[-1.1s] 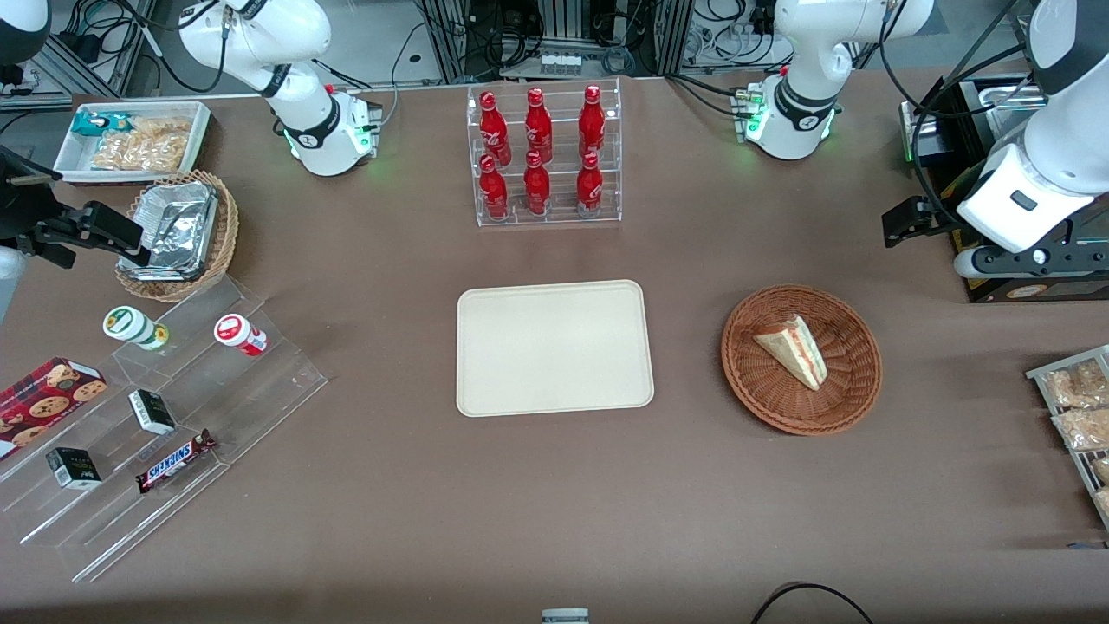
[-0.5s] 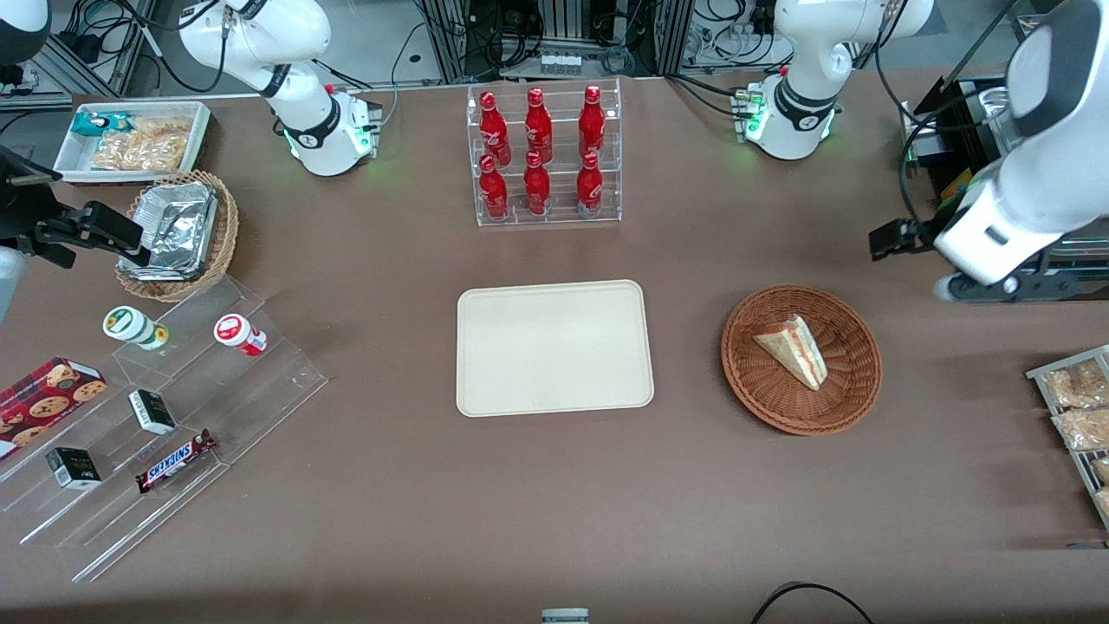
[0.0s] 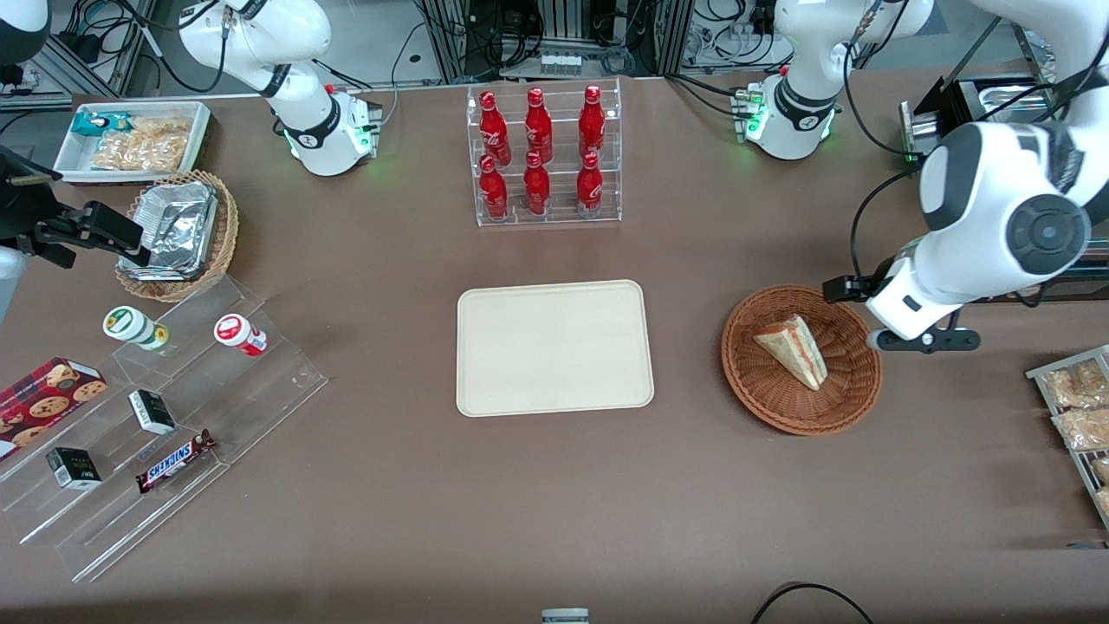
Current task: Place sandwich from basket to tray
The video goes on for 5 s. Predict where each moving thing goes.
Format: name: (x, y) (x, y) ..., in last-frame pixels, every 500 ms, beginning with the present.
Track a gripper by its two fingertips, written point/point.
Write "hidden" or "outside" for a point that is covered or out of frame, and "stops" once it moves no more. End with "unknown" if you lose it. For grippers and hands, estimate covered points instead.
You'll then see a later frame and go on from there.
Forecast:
triangular sandwich: (792, 350) (792, 350) (792, 350) (792, 350) (792, 350) (790, 350) (773, 346) (702, 351) (632, 353) (584, 347) (552, 343)
gripper: (832, 298)/(888, 297) (808, 309)/(860, 302) (793, 325)/(831, 297) (786, 343)/(813, 308) (776, 350)/(801, 316) (782, 341)/(790, 330) (778, 324)/(785, 320) (694, 320)/(701, 318) (614, 329)/(622, 328) (561, 319)/(568, 317) (547, 321)/(554, 319)

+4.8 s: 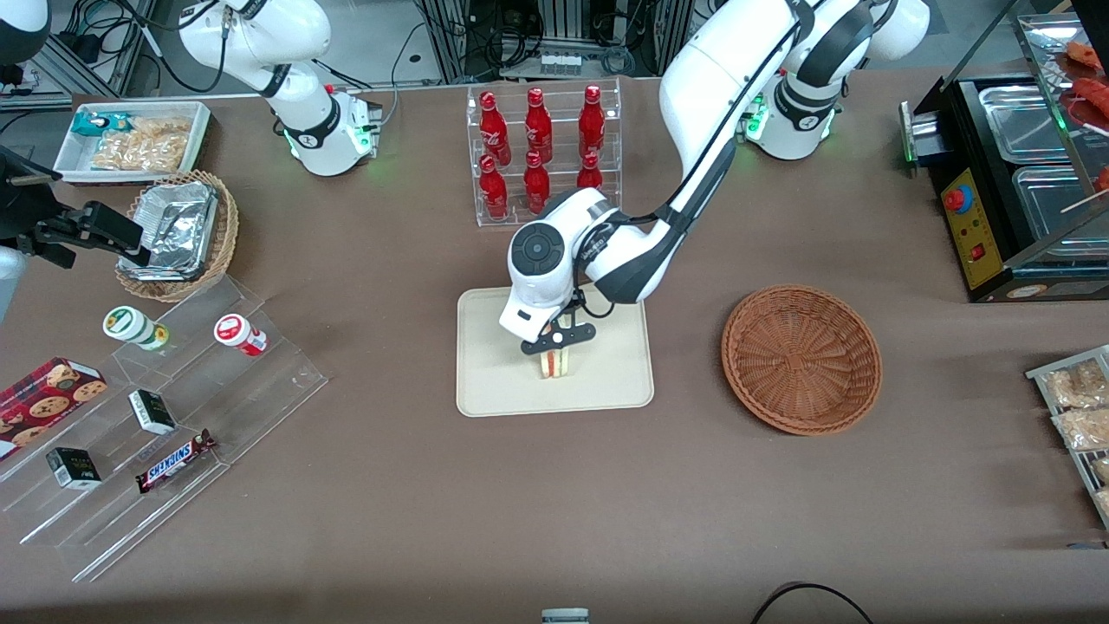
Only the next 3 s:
gripper: (547, 320)/(554, 318) (535, 325)/(560, 318) (527, 317)/(575, 304) (608, 300)/(663, 291) (727, 299)/(786, 295) (835, 280)/(898, 280) (886, 256)/(953, 257)

